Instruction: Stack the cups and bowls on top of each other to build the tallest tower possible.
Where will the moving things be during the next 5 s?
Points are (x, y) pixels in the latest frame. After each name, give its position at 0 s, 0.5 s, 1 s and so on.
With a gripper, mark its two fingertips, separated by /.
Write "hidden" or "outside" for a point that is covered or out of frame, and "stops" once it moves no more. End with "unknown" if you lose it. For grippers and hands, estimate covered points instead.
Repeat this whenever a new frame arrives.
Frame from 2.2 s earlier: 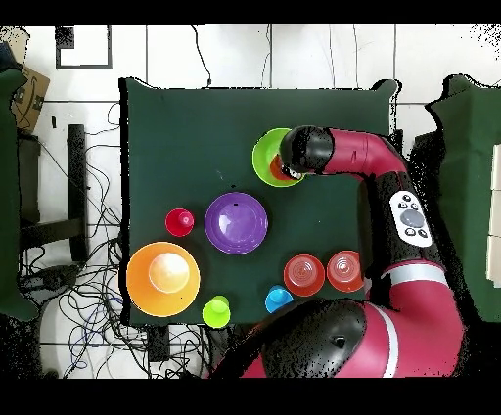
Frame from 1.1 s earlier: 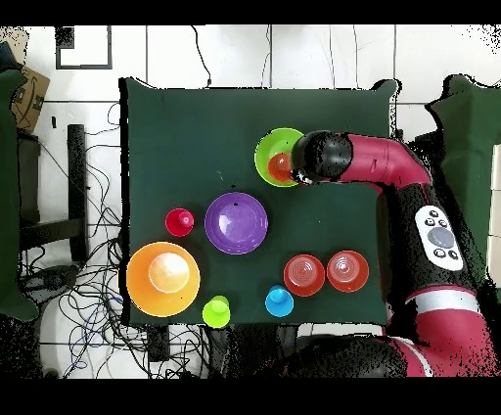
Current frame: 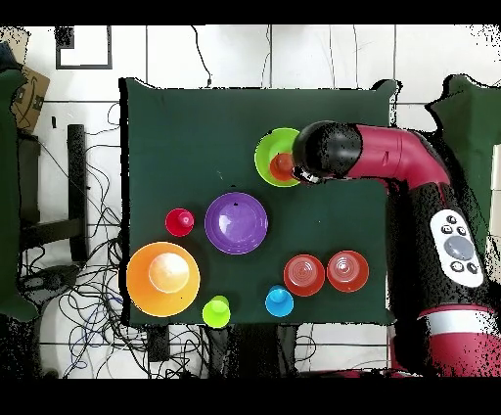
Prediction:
gripper: (305, 171)/(312, 156) (316, 189)/(323, 172) (324, 188)/(332, 171) (324, 198)/(331, 182) (319, 200)/(326, 184) (316, 200)/(323, 184) (312, 206)/(318, 190) (310, 209)/(317, 193) (311, 212)/(318, 196) stops

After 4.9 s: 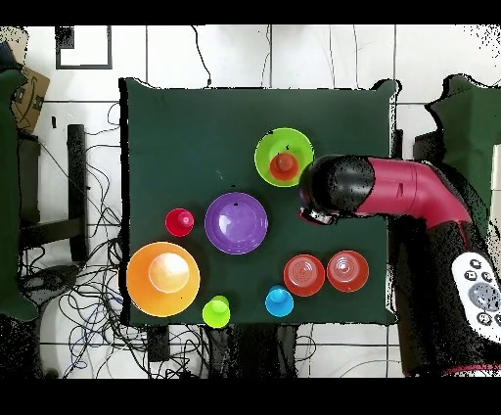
gripper: (314, 213)/(321, 197) (312, 217)/(318, 201) (301, 222)/(307, 207) (285, 229)/(291, 213) (264, 238)/(270, 223) (243, 246)/(251, 232) (242, 245)/(252, 232) (244, 245)/(254, 232) (245, 248)/(254, 235) (246, 248)/(256, 235) (241, 248)/(250, 235)

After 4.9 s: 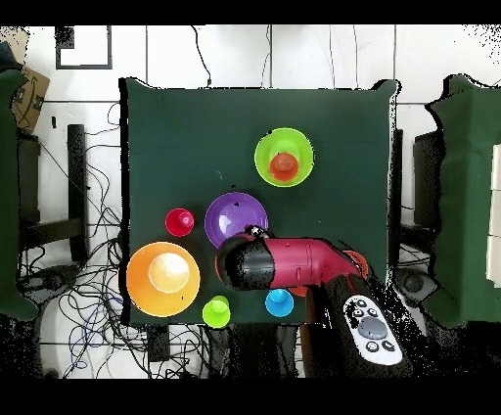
gripper: (243, 248)/(252, 235) (241, 248)/(250, 235) (242, 242)/(251, 229) (247, 231)/(256, 218) (271, 240)/(281, 228) (274, 246)/(283, 234) (266, 245)/(276, 234) (266, 221)/(278, 213) (258, 211)/(272, 205) (251, 218)/(264, 212) (245, 227)/(257, 219)

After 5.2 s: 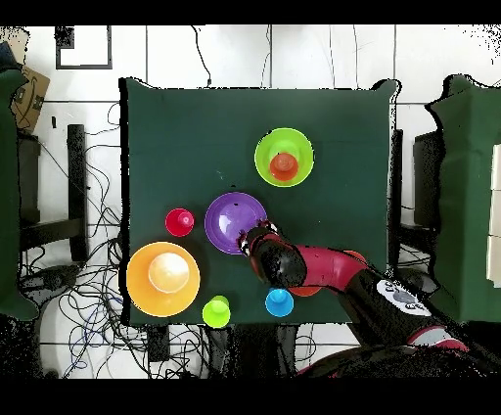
purple bowl: (236, 223) (236, 223) (236, 223) (237, 223) (237, 223) (237, 223) (238, 223) (240, 222) (242, 222) (240, 230) (243, 232)
gripper: (242, 231)/(254, 223) (245, 237)/(257, 229) (249, 238)/(261, 230) (250, 238)/(261, 230) (252, 234)/(263, 226) (256, 226)/(268, 217) (254, 228)/(266, 220) (257, 238)/(269, 229) (261, 239)/(272, 230) (265, 238)/(277, 230) (269, 237)/(280, 229)

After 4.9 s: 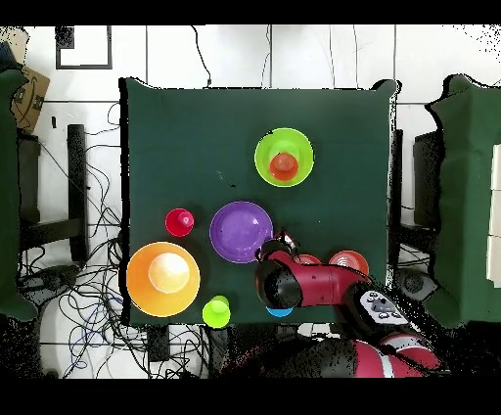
purple bowl: (241, 232) (249, 233) (248, 243) (243, 239) (236, 239) (233, 242) (234, 243) (236, 244) (237, 244) (245, 244) (256, 241)
gripper: (267, 238)/(279, 230) (269, 240)/(281, 232) (262, 247)/(274, 239) (257, 244)/(268, 236) (257, 239)/(268, 231) (258, 235)/(270, 226) (258, 233)/(269, 226) (260, 228)/(261, 228) (261, 228)/(261, 228) (268, 229)/(268, 229) (278, 223)/(278, 223)

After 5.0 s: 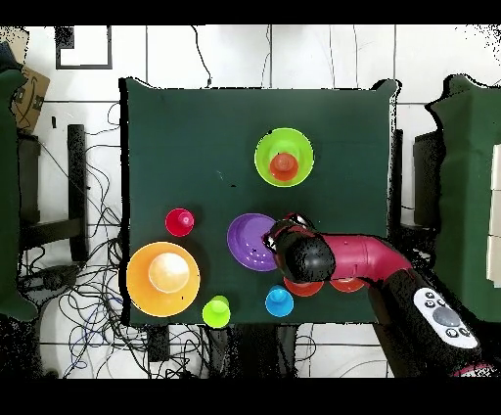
purple bowl: (256, 242) (257, 238) (251, 237) (253, 237) (257, 229) (263, 218) (270, 202) (273, 187) (274, 179) (279, 173) (283, 170)
gripper: (277, 224)/(277, 224) (278, 216)/(278, 216) (274, 216)/(274, 216) (274, 215)/(274, 215) (280, 208)/(280, 208) (287, 195)/(287, 195) (297, 179)/(297, 179) (302, 162)/(302, 162) (301, 156)/(301, 156) (307, 150)/(307, 150) (313, 148)/(313, 148)

